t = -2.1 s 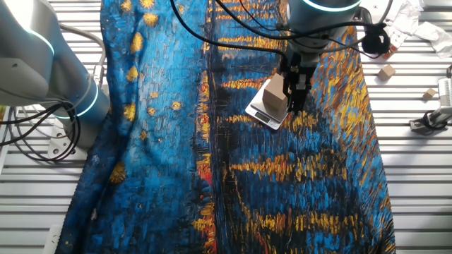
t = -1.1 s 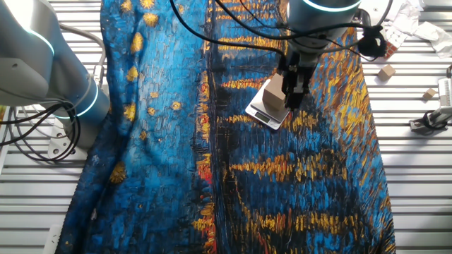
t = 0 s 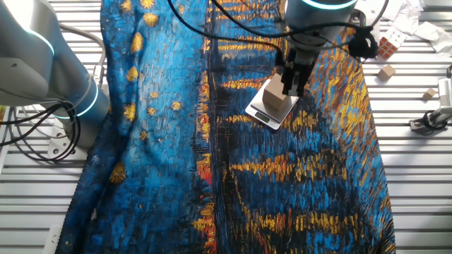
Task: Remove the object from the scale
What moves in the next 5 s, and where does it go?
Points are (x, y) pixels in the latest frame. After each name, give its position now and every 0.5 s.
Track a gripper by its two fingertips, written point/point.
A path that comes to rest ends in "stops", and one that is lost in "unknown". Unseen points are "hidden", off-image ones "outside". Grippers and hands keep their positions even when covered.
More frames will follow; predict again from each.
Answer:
gripper: (287, 95)/(287, 95) (304, 79)/(304, 79) (313, 81)/(313, 81) (314, 91)/(314, 91) (312, 108)/(312, 108) (310, 109)/(310, 109) (311, 108)/(311, 108) (313, 97)/(313, 97) (311, 73)/(311, 73) (308, 69)/(308, 69) (309, 68)/(309, 68)

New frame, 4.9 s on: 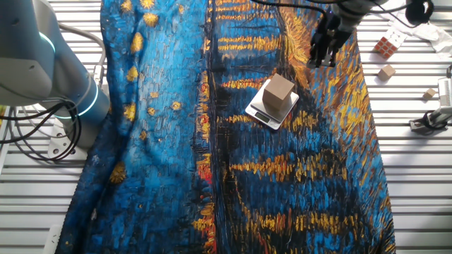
gripper: (309, 68)/(309, 68) (308, 69)/(308, 69) (308, 67)/(308, 67) (303, 76)/(303, 76) (305, 80)/(305, 80) (304, 80)/(304, 80) (304, 80)/(304, 80) (304, 80)/(304, 80) (301, 77)/(301, 77) (290, 78)/(290, 78) (287, 79)/(287, 79)

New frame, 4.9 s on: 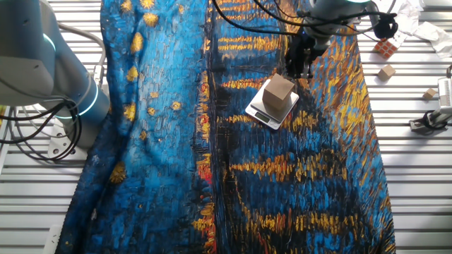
gripper: (286, 79)/(286, 79) (286, 78)/(286, 80) (285, 73)/(288, 85) (282, 66)/(289, 91) (282, 74)/(290, 98) (279, 85)/(289, 109) (280, 85)/(288, 109) (282, 81)/(286, 111) (284, 82)/(285, 110) (283, 86)/(283, 109) (282, 87)/(284, 109)

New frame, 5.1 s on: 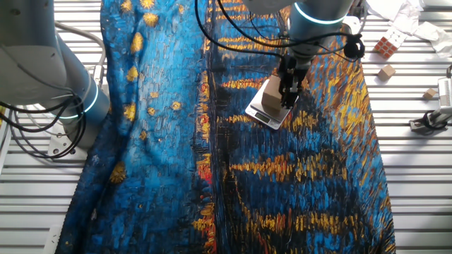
brown wooden cube: (276, 94) (278, 92) (295, 85) (311, 78) (322, 88) (327, 92) (329, 101) (329, 105) stops
gripper: (282, 88)/(283, 108) (282, 87)/(285, 106) (296, 73)/(300, 94) (316, 72)/(321, 93) (325, 86)/(332, 106) (332, 85)/(339, 106) (330, 84)/(340, 107) (325, 74)/(339, 106) (312, 63)/(322, 92) (304, 60)/(309, 80) (306, 66)/(308, 75)

